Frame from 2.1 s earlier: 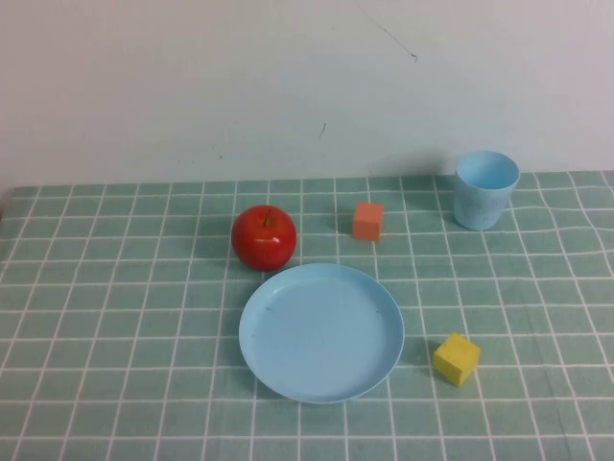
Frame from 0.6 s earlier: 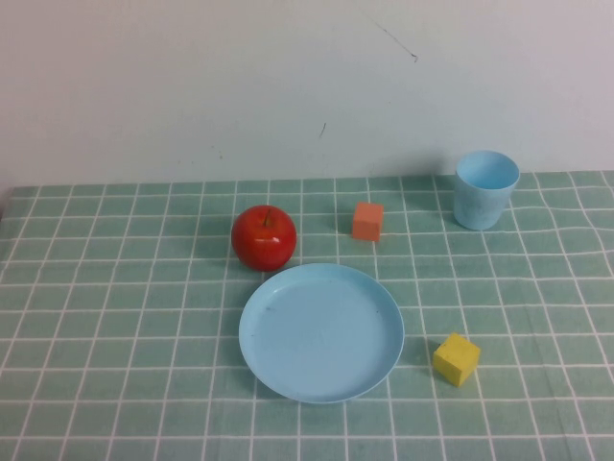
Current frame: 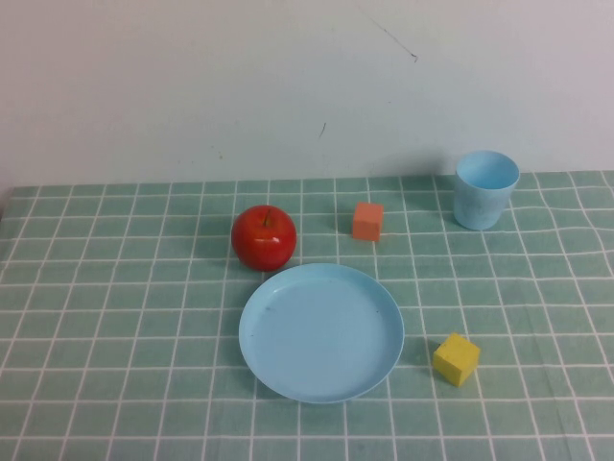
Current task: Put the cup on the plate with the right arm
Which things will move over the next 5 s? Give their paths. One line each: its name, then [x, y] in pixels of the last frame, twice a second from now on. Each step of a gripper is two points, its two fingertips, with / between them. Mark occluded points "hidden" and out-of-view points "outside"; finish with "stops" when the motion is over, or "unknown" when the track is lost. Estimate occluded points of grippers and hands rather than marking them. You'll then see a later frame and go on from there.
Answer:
light blue cup: [485, 190] [485, 190] [485, 190] [485, 190] [485, 190] [485, 190] [485, 190] [485, 190] [497, 164] [517, 120] [416, 151]
robot's right gripper: outside outside outside outside [612, 233]/[612, 233] [513, 174]/[526, 166] [512, 152]/[530, 145] [502, 153]/[525, 144] [495, 192]/[506, 187] [515, 140]/[516, 139] [436, 119]/[437, 117]

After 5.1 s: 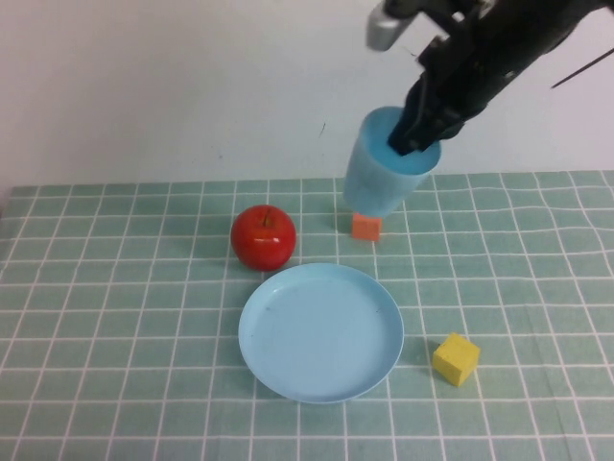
light blue cup: [390, 161] [344, 273] [334, 301] [337, 306] stops
robot's right gripper: [393, 147]/[394, 145] [344, 259]/[344, 257] [333, 293]/[334, 291] [331, 301]/[339, 287] [306, 193]/[317, 176] outside outside outside outside outside outside

